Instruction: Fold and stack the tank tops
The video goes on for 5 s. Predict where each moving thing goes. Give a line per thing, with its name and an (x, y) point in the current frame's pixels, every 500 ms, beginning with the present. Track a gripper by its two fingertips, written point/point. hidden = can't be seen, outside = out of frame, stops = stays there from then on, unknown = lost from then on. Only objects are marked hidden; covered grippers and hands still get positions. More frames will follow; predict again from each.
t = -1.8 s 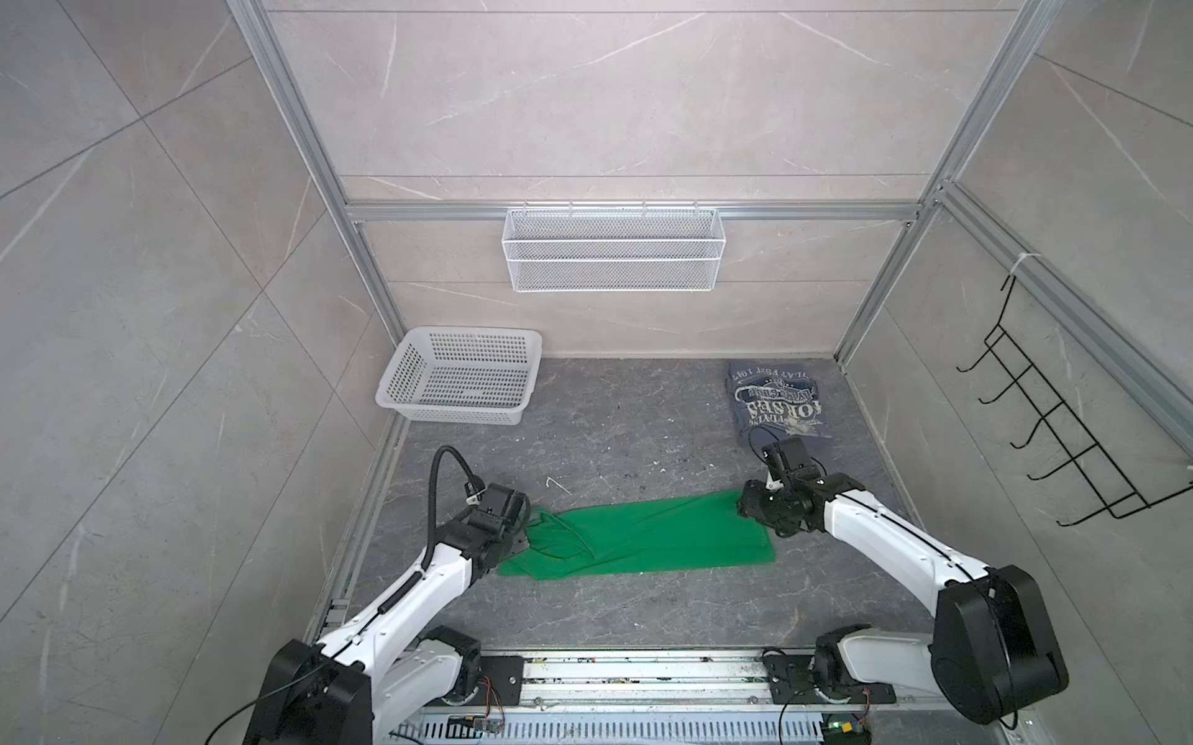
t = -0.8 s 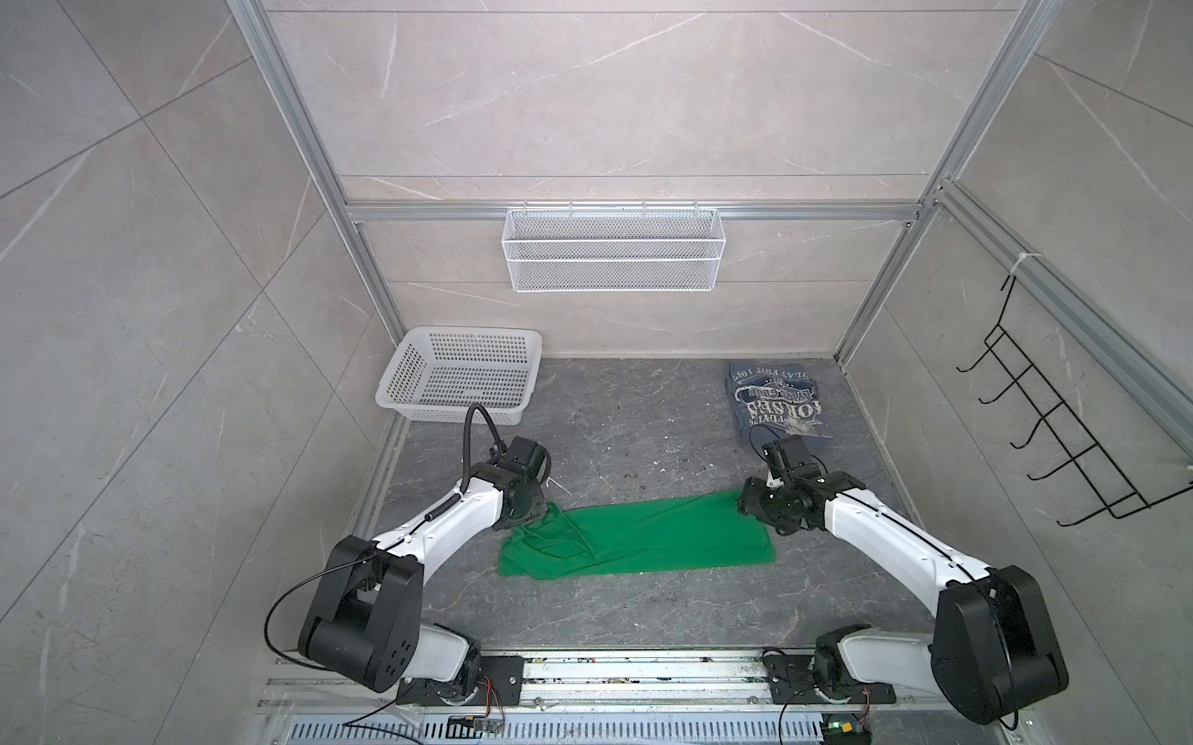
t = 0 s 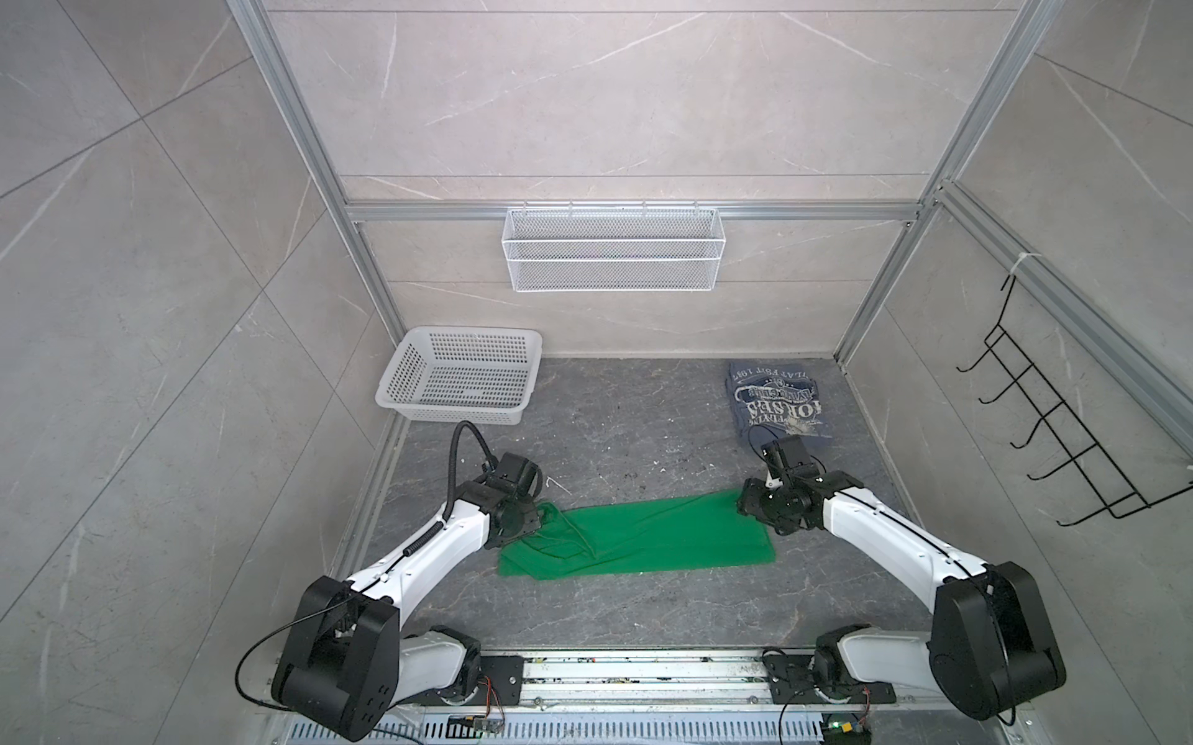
green tank top: (641, 535) (641, 535) (641, 535) (639, 536) (636, 536) (637, 536) (637, 536) (648, 531) (666, 521) stops
robot's left gripper: (511, 528)/(522, 523) (519, 521)/(522, 519) (523, 515)/(523, 515) (494, 555)/(507, 548) (476, 528)/(491, 516) (572, 525)/(588, 520) (553, 536)/(569, 529) (568, 513)/(586, 507) (616, 445)/(642, 445) (600, 452)/(627, 447) (606, 448)/(631, 444)
robot's right gripper: (738, 504)/(766, 515) (738, 504)/(766, 515) (739, 503)/(766, 515) (740, 506)/(767, 517) (731, 495)/(760, 505) (712, 511)/(739, 520) (734, 527)/(756, 537) (749, 538)/(768, 548) (759, 548)/(782, 561) (736, 524)/(761, 532) (714, 554)/(740, 560)

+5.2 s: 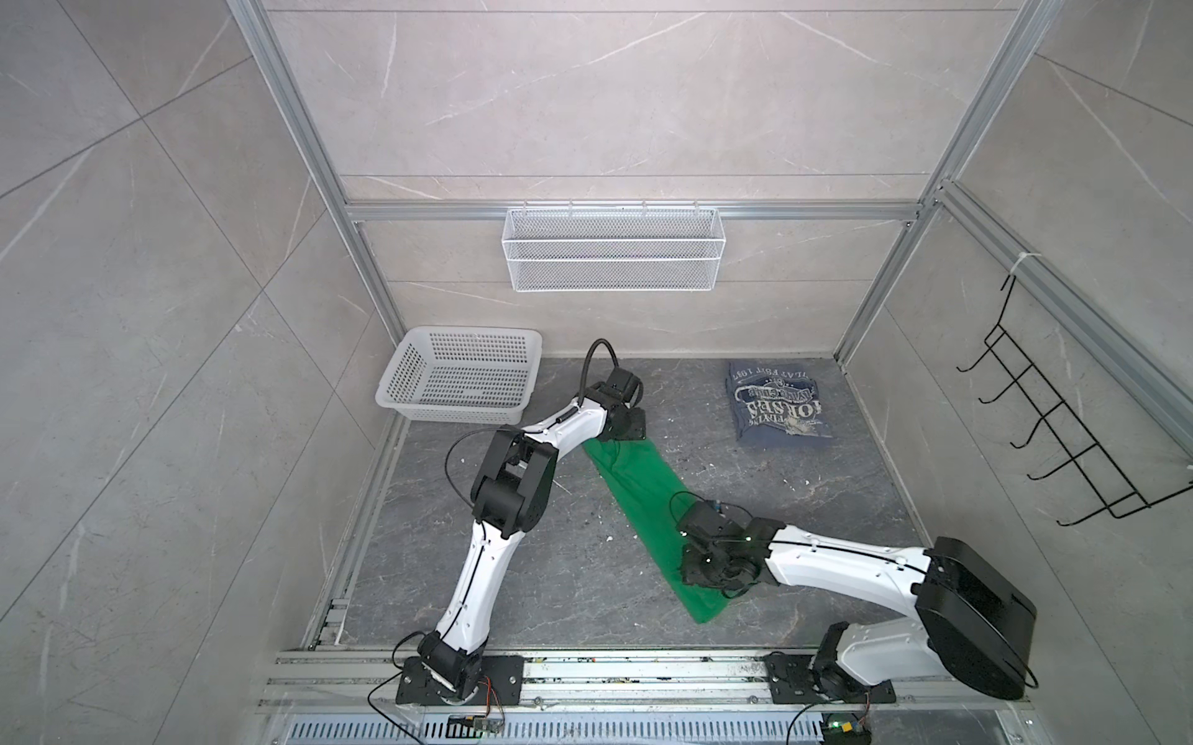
green tank top: (662, 520) (656, 517) (651, 515) (645, 510) (647, 509) (647, 508) (647, 510) (647, 508) (644, 488) (639, 464) (638, 460)
robot's left gripper: (620, 431)/(645, 429) (637, 420)/(665, 420) (628, 429)/(654, 427) (627, 418)/(652, 415) (596, 445)/(627, 436) (588, 596)/(616, 588) (613, 608)/(633, 600) (620, 610)/(624, 608) (615, 523)/(617, 523) (613, 473)/(614, 472) (607, 465)/(616, 459)
robot's right gripper: (682, 572)/(708, 575) (656, 555)/(686, 558) (679, 570)/(706, 570) (655, 587)/(683, 585) (685, 568)/(712, 573) (686, 592)/(703, 598) (681, 601)/(688, 604) (686, 605)/(688, 605) (674, 528)/(677, 530) (666, 477)/(669, 478) (658, 468)/(667, 473)

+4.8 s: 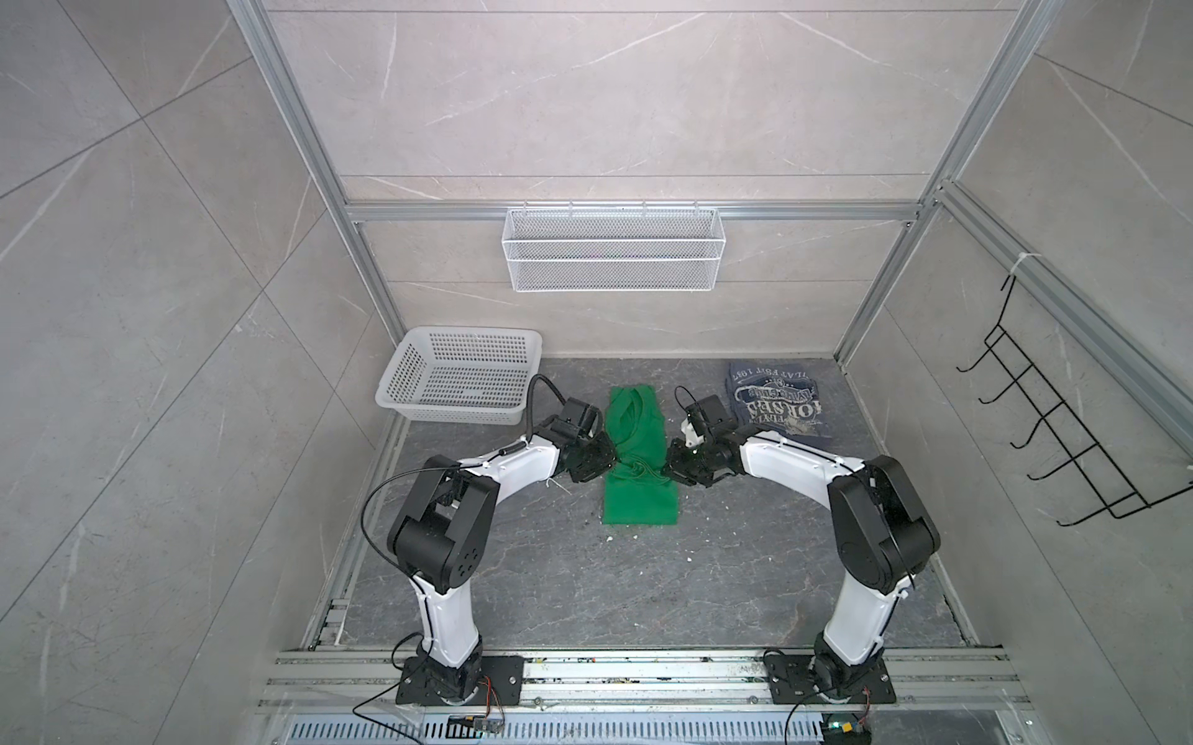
robot's left gripper: (611, 463)/(616, 461) (596, 453)/(616, 441) (589, 498)/(614, 489) (597, 516)/(617, 506) (603, 519)/(618, 510) (612, 521)/(614, 520) (609, 513)/(610, 513) (606, 443)/(607, 443) (604, 423)/(607, 421) (595, 406)/(606, 397) (586, 435)/(604, 424)
robot's right gripper: (661, 472)/(666, 474) (653, 450)/(673, 458) (679, 492)/(699, 501) (669, 515)/(683, 525) (663, 518)/(670, 523) (669, 522)/(670, 523) (674, 514)/(675, 515) (662, 450)/(664, 450) (660, 433)/(661, 434) (648, 406)/(658, 414) (657, 422)/(675, 430)

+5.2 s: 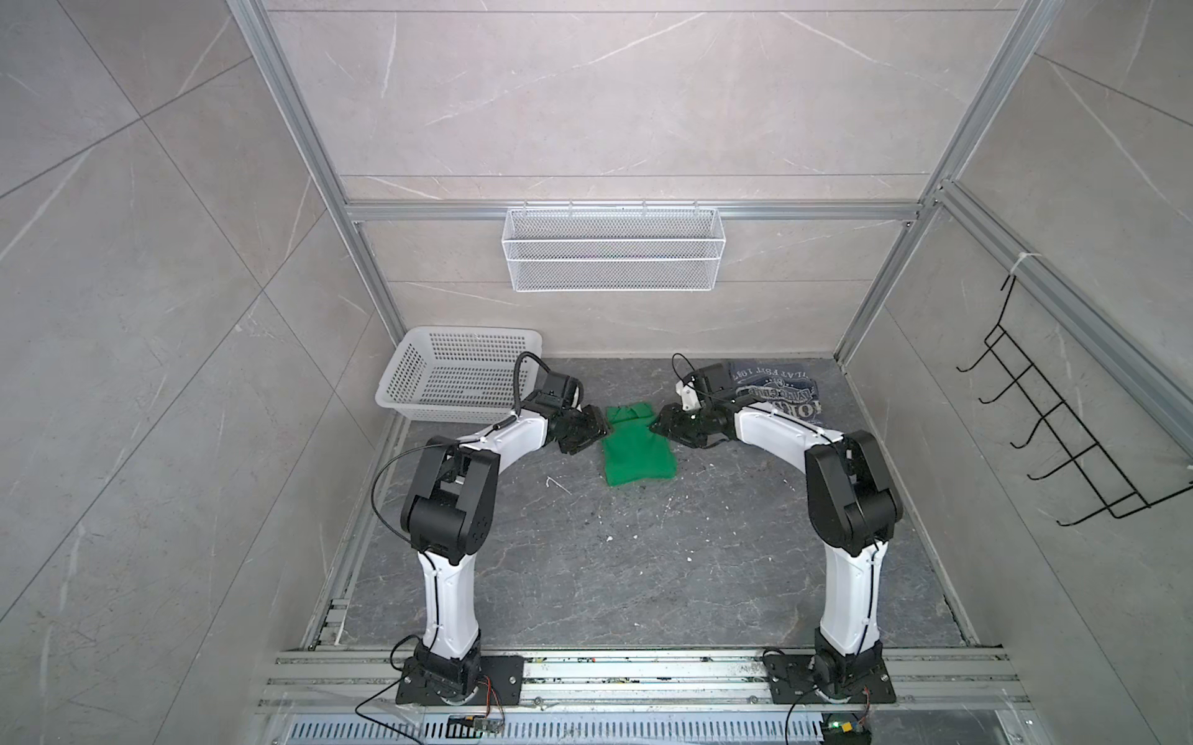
green tank top: (636, 445) (637, 443) (638, 440) (639, 422) (639, 425) (639, 425) (639, 425) (638, 423) (655, 430) (671, 430) (675, 435)
robot's left gripper: (594, 439)/(612, 428) (610, 433)/(616, 430) (619, 415)/(619, 415) (624, 388)/(625, 388) (609, 411)/(621, 404) (598, 414)/(621, 400) (605, 428)/(626, 415) (615, 426)/(626, 419) (638, 429)/(642, 427) (656, 427)/(661, 424) (645, 437)/(659, 429)
robot's right gripper: (650, 428)/(668, 435) (652, 430)/(656, 431) (653, 420)/(654, 420) (657, 397)/(658, 397) (649, 409)/(664, 419) (650, 409)/(674, 421) (646, 417)/(670, 429) (643, 419)/(657, 428) (663, 430)/(667, 432) (683, 426)/(686, 427) (686, 433)/(695, 437)

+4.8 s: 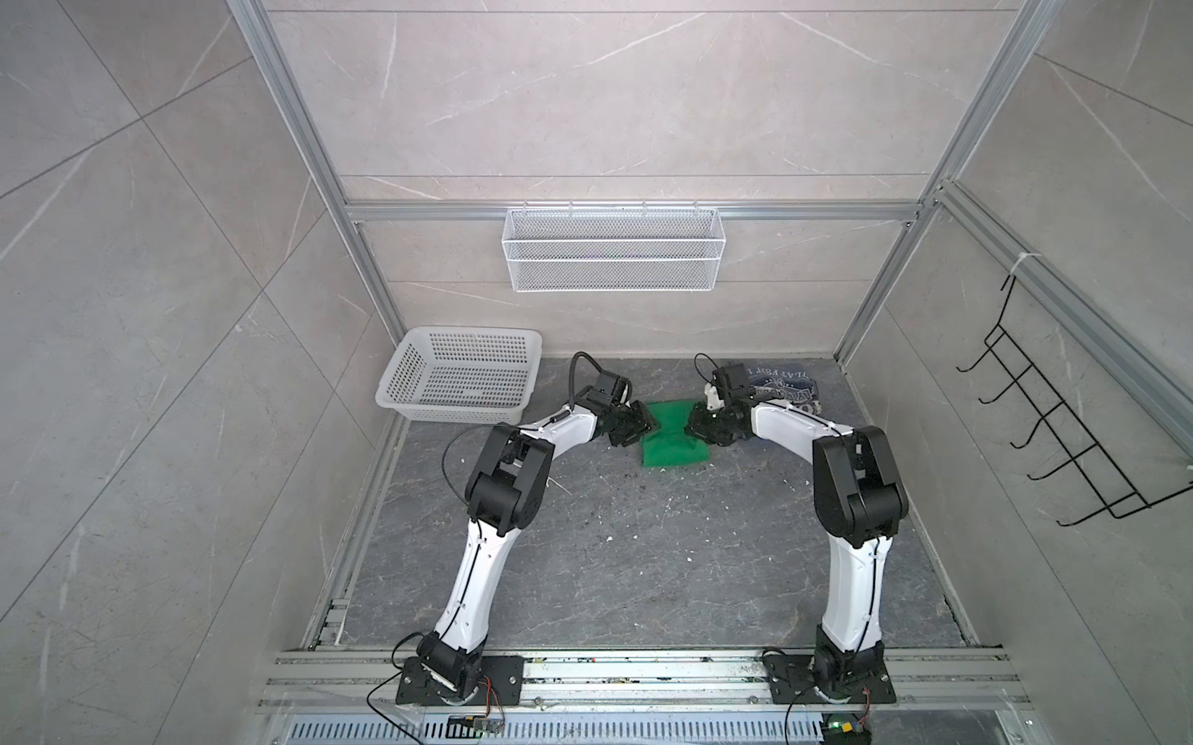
green tank top: (675, 434) (677, 438) (675, 438) (671, 438) (680, 434) (716, 410) (734, 393) (749, 381) (763, 369) (780, 379) (778, 391)
robot's left gripper: (649, 432)/(662, 424) (648, 437)/(665, 429) (655, 439)/(664, 434) (656, 437)/(665, 433) (627, 448)/(650, 437) (602, 460)/(626, 449) stops
robot's right gripper: (686, 430)/(690, 432) (684, 436)/(708, 445) (672, 433)/(690, 445) (669, 438)/(675, 444) (684, 434)/(689, 436) (717, 408)/(723, 408) (736, 388)/(741, 388) (748, 381)/(754, 381) (760, 362)/(766, 362) (782, 385)/(787, 386) (776, 387)/(780, 388)

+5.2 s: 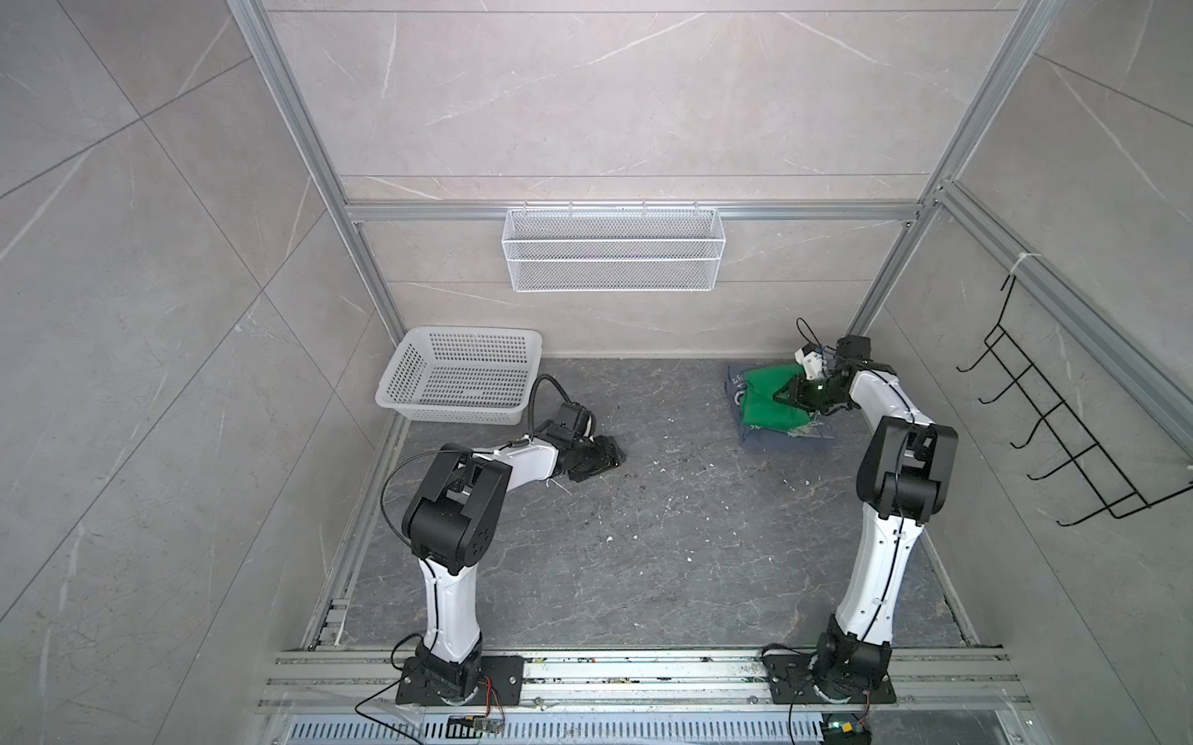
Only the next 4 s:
robot's left gripper: (601, 467)/(625, 458) (601, 467)/(625, 458) (601, 470)/(625, 461) (598, 474)/(622, 465) (596, 475)/(621, 466) (538, 463)/(580, 457) (455, 476)/(502, 472) (444, 482)/(489, 476) (443, 471)/(488, 464)
robot's right gripper: (774, 397)/(780, 399) (777, 397)/(808, 411) (799, 395)/(826, 415) (782, 385)/(803, 400) (789, 396)/(815, 415) (766, 419)/(805, 434) (753, 458)/(798, 462) (744, 462)/(787, 460) (746, 456)/(789, 454)

